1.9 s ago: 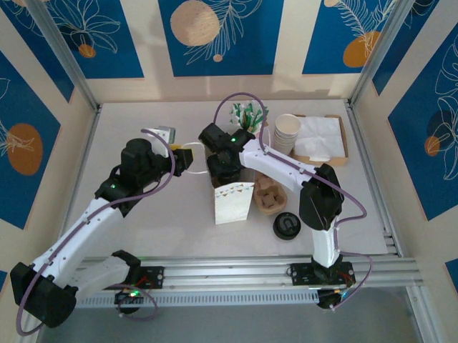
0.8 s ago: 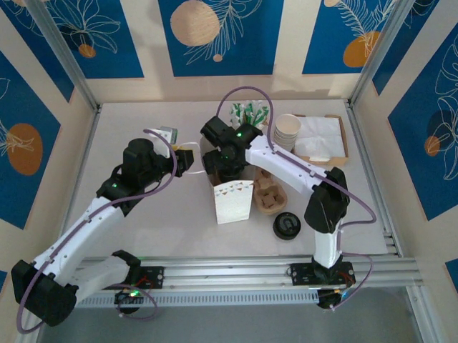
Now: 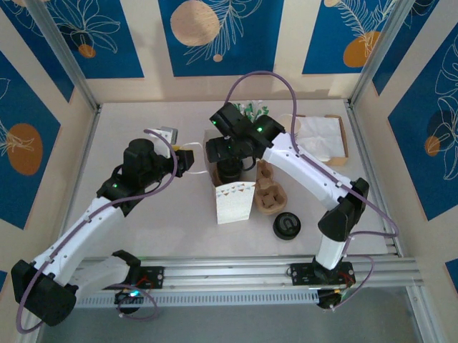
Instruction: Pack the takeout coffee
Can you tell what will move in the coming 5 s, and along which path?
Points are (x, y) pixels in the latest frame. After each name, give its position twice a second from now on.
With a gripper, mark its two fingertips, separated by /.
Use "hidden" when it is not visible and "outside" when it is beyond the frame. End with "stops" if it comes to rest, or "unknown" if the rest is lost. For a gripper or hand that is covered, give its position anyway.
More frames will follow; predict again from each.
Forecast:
green wrapped straw: (255, 120) hidden hidden hidden hidden hidden (255, 120) (255, 120) (255, 117) (266, 107) (275, 107)
robot's right gripper: (214, 153)/(240, 148) (215, 153)/(239, 147) (216, 152)/(239, 146) (217, 149)/(242, 143) (222, 134)/(247, 128) (252, 107)/(277, 107) (267, 103)/(287, 107) (258, 114)/(270, 116) (260, 112)/(260, 112) (285, 98)/(285, 98) (298, 115)/(299, 115)

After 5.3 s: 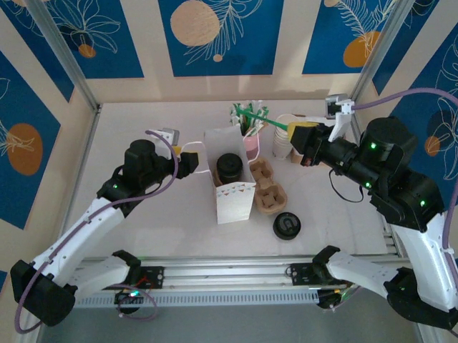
green wrapped straw: (266, 120) (239, 141) (242, 155) hidden hidden hidden hidden hidden hidden hidden hidden
robot's right gripper: (289, 126)/(289, 125) (251, 141)/(252, 141) (256, 152)/(256, 152) (240, 170)/(247, 166) (257, 148)/(266, 144) (326, 113)/(343, 121) (321, 141)/(332, 154) (317, 150)/(323, 161) (315, 155)/(321, 163) (318, 153)/(323, 160) (321, 150)/(322, 152)

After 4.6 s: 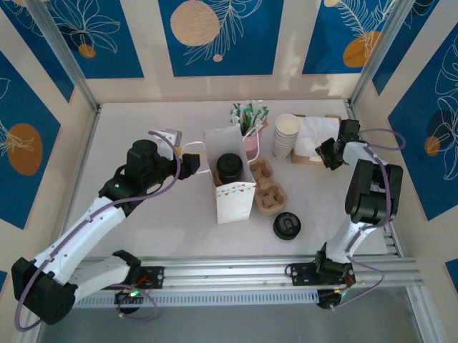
white paper napkin: (318, 138) (318, 137) (322, 132) (291, 125) (230, 138) (217, 156) (216, 164) (213, 163) (211, 162) (216, 163) (223, 165)
robot's right gripper: (319, 153)/(323, 159) (322, 150)/(323, 150) (330, 122)/(330, 122) (304, 109)/(305, 109) (240, 140)/(240, 140) (245, 163)/(246, 163) (242, 167)/(243, 166) (232, 171)/(239, 167) (229, 164)/(249, 155) (209, 157)/(230, 151) (196, 161)/(217, 156)

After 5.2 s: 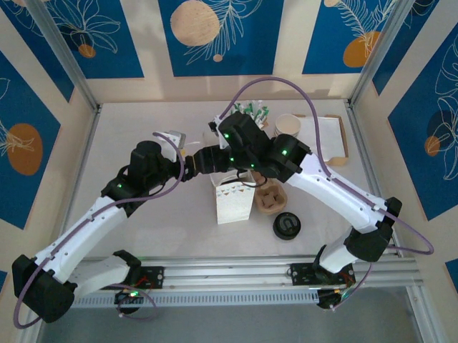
white paper napkin: (225, 166) (228, 170) (227, 173) (227, 177) stops
robot's left gripper: (185, 152)/(201, 157) (185, 152)/(201, 157) (185, 152)/(201, 157) (184, 150)/(202, 155) (192, 144)/(207, 144) (166, 132)/(192, 133) (125, 146)/(156, 143) (123, 163)/(152, 155) (125, 166)/(152, 160) (127, 162)/(153, 160) (128, 160)/(153, 160)
robot's right gripper: (198, 161)/(216, 156) (209, 161)/(211, 161) (218, 168)/(219, 168) (212, 165)/(226, 160) (228, 160)/(245, 155) (259, 160)/(284, 153) (286, 165)/(312, 163) (310, 166)/(333, 173) (302, 169)/(324, 173) (296, 155)/(319, 158) (295, 158)/(318, 160)

